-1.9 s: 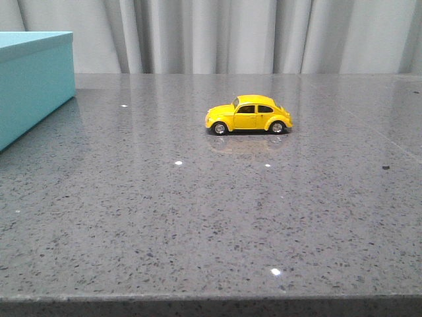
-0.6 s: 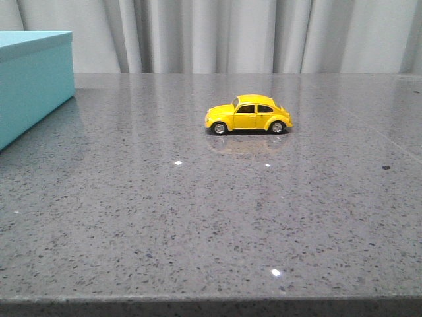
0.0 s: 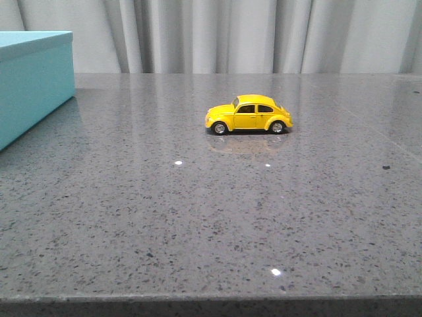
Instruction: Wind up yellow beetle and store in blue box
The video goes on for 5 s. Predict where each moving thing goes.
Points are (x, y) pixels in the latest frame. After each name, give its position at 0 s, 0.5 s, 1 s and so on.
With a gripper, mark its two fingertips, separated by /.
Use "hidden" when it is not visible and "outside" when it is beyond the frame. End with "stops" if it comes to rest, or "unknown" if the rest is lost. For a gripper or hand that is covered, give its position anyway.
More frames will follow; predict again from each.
yellow toy beetle car: (249, 115) (249, 115) (249, 115) (249, 115) (249, 115) (259, 114) (277, 113) (314, 110) (335, 107) (266, 108) (148, 111)
robot's right gripper: outside outside outside (266, 29)/(302, 40) (224, 68)/(260, 77) (225, 91)/(261, 98) (230, 95)/(266, 100) (285, 93)/(320, 94) (307, 88)/(342, 88) outside outside

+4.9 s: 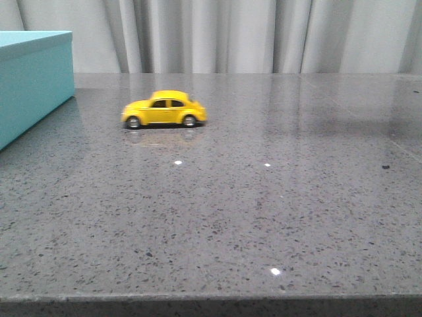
yellow toy beetle car: (164, 110) (84, 112) (82, 112) (80, 112) (80, 112) (80, 113) (98, 46) hidden hidden hidden hidden
robot's left gripper: outside outside outside (88, 65)/(92, 81) (91, 81)/(92, 99) (93, 97)/(94, 108) (103, 27)/(109, 35) outside outside outside outside

